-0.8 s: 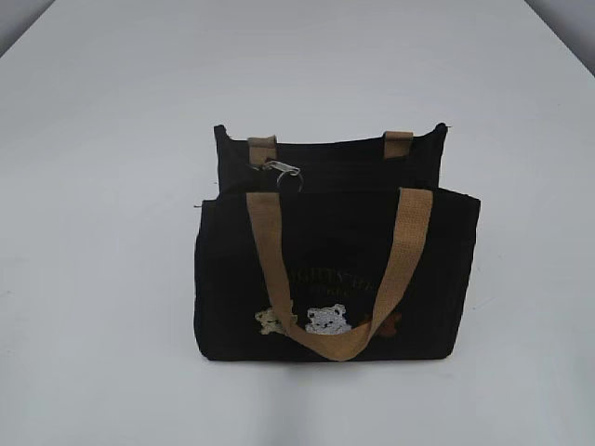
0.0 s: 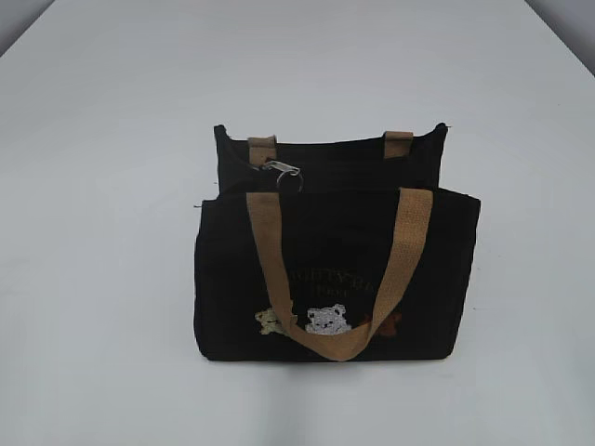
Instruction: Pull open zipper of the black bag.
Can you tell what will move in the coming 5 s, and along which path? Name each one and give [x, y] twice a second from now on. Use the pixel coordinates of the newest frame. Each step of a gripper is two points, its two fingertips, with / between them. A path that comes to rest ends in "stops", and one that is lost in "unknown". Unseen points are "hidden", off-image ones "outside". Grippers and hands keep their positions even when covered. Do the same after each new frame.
black tote bag with tan handles: [334, 252] [334, 252] [334, 252] [334, 252] [334, 252] [335, 253] [335, 254] [335, 255] [340, 256] [357, 257] [340, 258]
robot's left gripper: outside outside outside [139, 176]/[165, 151] [232, 163]/[259, 143] [259, 160]/[261, 158] [257, 157]/[259, 156] [256, 158]/[258, 157] [259, 159]/[261, 158] [274, 156]/[276, 155] [262, 159]/[264, 158]
robot's right gripper: outside outside outside outside [546, 149]/[580, 126] [355, 120]/[379, 91] [270, 157]/[290, 130] [285, 190]/[298, 165] [299, 173]/[301, 169] [343, 165]/[345, 160] [380, 176]/[381, 174]

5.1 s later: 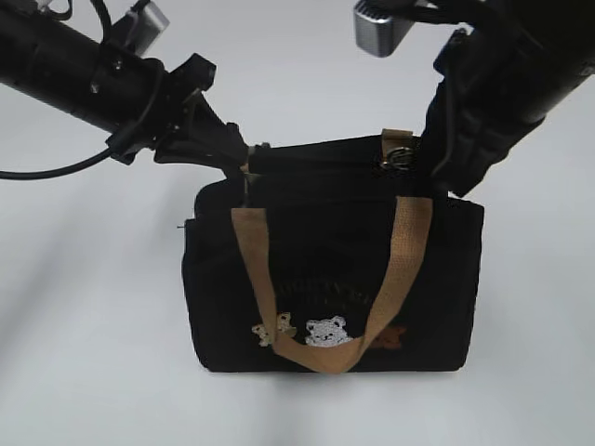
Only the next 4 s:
robot's left gripper: [244, 160]/[246, 159] [241, 159]/[243, 158] [226, 153]/[244, 143] [1, 137]/[41, 143] outside stops
robot's right gripper: [417, 171]/[417, 171] [570, 160]/[570, 159] [530, 174]/[562, 157] outside outside stops

